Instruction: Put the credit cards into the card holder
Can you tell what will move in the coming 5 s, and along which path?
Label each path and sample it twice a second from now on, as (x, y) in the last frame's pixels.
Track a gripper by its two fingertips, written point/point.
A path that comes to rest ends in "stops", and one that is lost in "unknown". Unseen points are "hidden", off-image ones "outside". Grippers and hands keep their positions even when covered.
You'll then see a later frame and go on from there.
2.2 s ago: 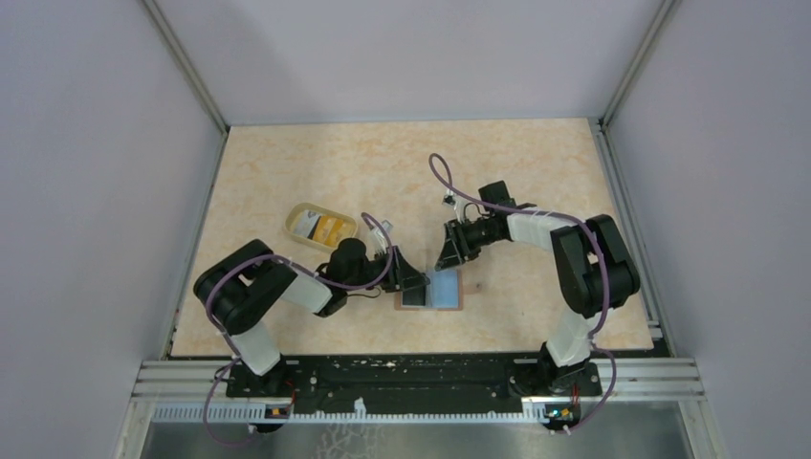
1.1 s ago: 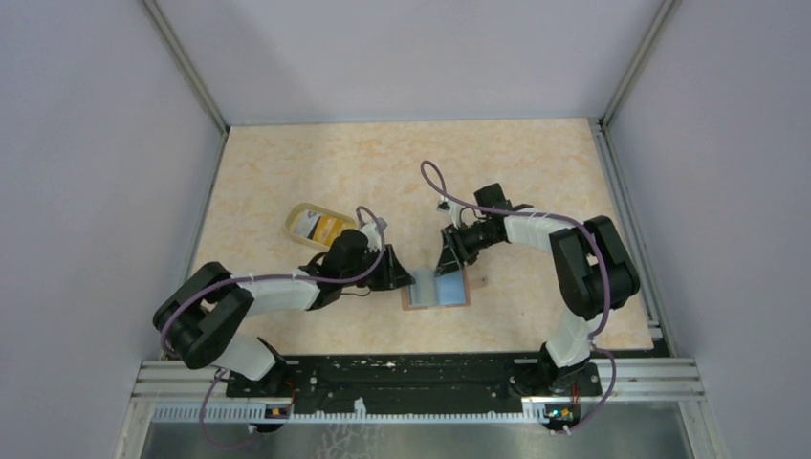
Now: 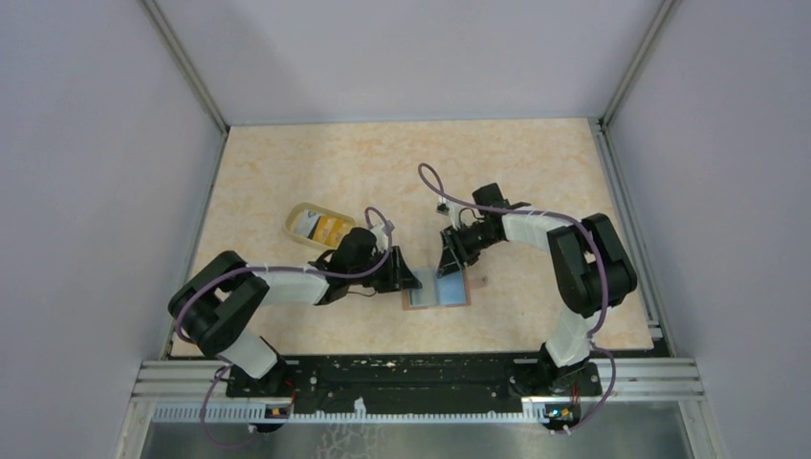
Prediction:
robot's left gripper: (413, 287)/(421, 285) (419, 285)/(426, 284) (431, 283)/(438, 282) (449, 278)/(456, 276) (466, 269)/(473, 268) (463, 266)/(471, 266) (391, 211)/(419, 222) (327, 223)/(347, 226) (322, 227)/(339, 229) (336, 231)/(345, 232) (349, 229)/(353, 229)
robot's right gripper: (437, 276)/(442, 272) (436, 277)/(442, 273) (453, 249)/(459, 245) (456, 244)/(462, 239) (465, 234)/(472, 230) (466, 228)/(472, 222) (453, 239)/(456, 221) (444, 254)/(447, 238) stops

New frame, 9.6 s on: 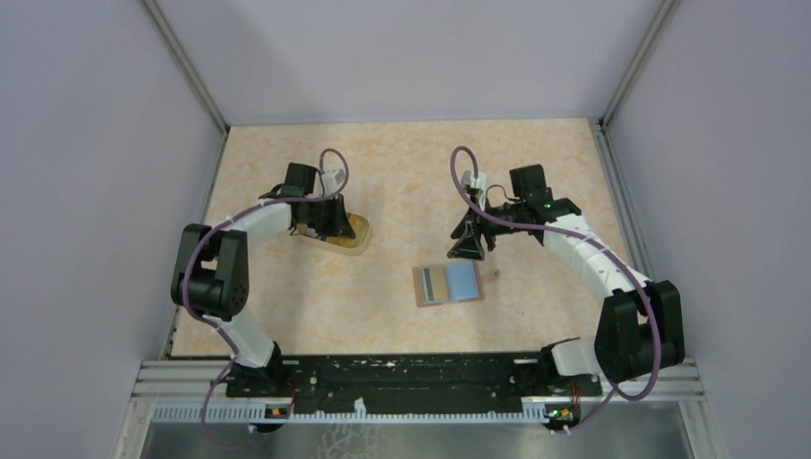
silver card with black stripe: (318, 228) (318, 228) (318, 228) (318, 228) (318, 228) (324, 228) (324, 228) (325, 228) (326, 228) (334, 225) (339, 225)

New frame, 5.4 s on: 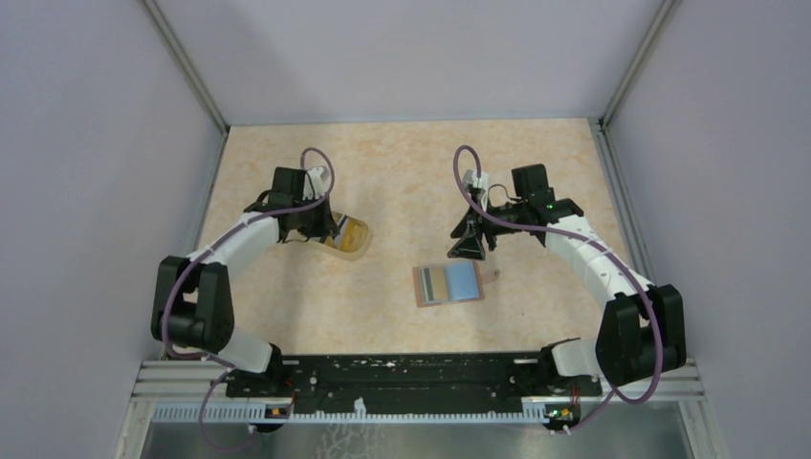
silver card with black stripe: (336, 229) (358, 224) (423, 275) (433, 279) (437, 278) (442, 249) (441, 236) (437, 241) (436, 248) (437, 262) (438, 271)
robot's left gripper: (338, 231)/(338, 231) (352, 226)/(352, 226) (419, 277)/(419, 277) (432, 280)/(432, 280) (433, 274)/(433, 274) (404, 255)/(418, 278) (425, 251)/(433, 263) (432, 244)/(435, 253) (431, 249)/(431, 249) (435, 260)/(435, 260) (430, 273)/(430, 273)
robot's right gripper: (448, 253)/(451, 236) (449, 258)/(449, 239) (454, 275)/(449, 251) (448, 282)/(444, 263) (444, 277)/(443, 275) (450, 250)/(450, 250) (449, 238)/(449, 238) (445, 241)/(445, 241) (443, 251)/(442, 241) (446, 273)/(443, 256) (441, 273)/(439, 266)

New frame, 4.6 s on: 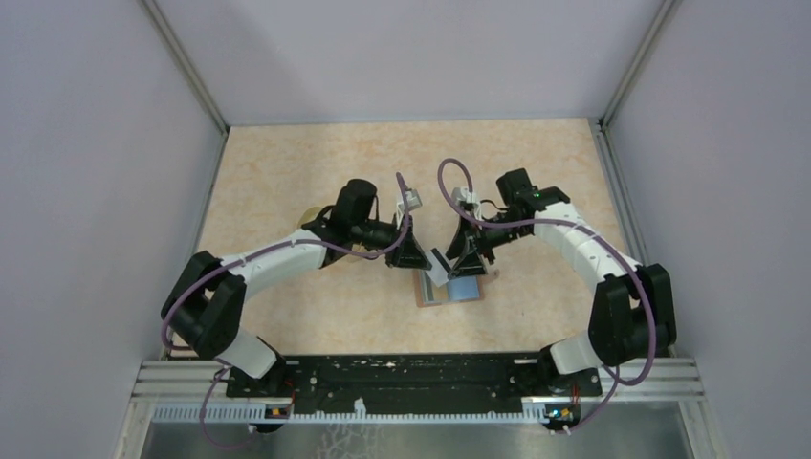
silver card with black stripe: (437, 266) (438, 273) (439, 264) (440, 259) (441, 261) (446, 264) (454, 268) (457, 275) stops
robot's left gripper: (431, 266)/(431, 266) (431, 273)/(431, 273) (424, 275)/(425, 289) (435, 260)/(435, 263) (440, 266)/(440, 266) (435, 266)/(436, 271) (408, 287)/(415, 290) (431, 276)/(434, 277) (431, 285)/(432, 285) stops
robot's right gripper: (447, 276)/(444, 260) (439, 268)/(439, 267) (447, 253)/(447, 253) (445, 245)/(445, 245) (446, 248)/(445, 240) (449, 256)/(449, 256) (462, 260)/(462, 260) stops

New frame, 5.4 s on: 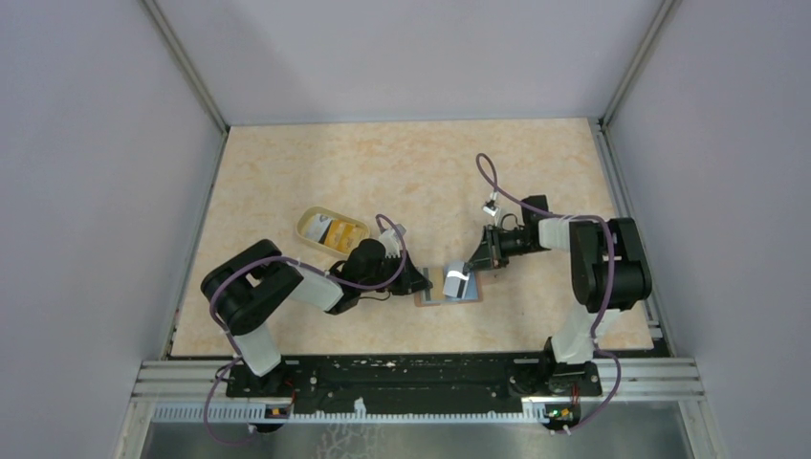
silver card with black stripe: (456, 282) (454, 284) (451, 284) (448, 285) (445, 286) stops
robot's right gripper: (464, 269)/(464, 269) (462, 274)/(462, 274) (457, 275)/(457, 275) (454, 275)/(454, 275) (454, 276)/(454, 276) (449, 277)/(450, 277) (446, 277)/(447, 277) (445, 277)/(445, 277) (444, 276)/(445, 276) (437, 272)/(440, 272) (438, 265)/(444, 263)

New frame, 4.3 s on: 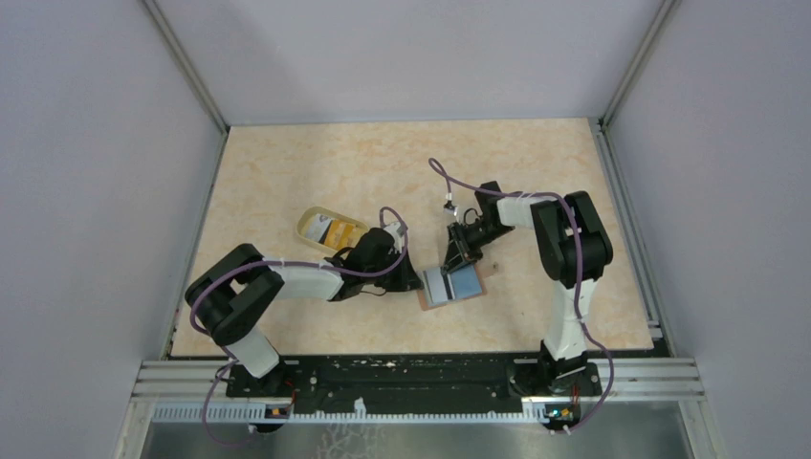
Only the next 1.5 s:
robot's right gripper: (441, 274)/(442, 274) (435, 270)/(440, 270) (444, 258)/(447, 257) (446, 270)/(447, 269)

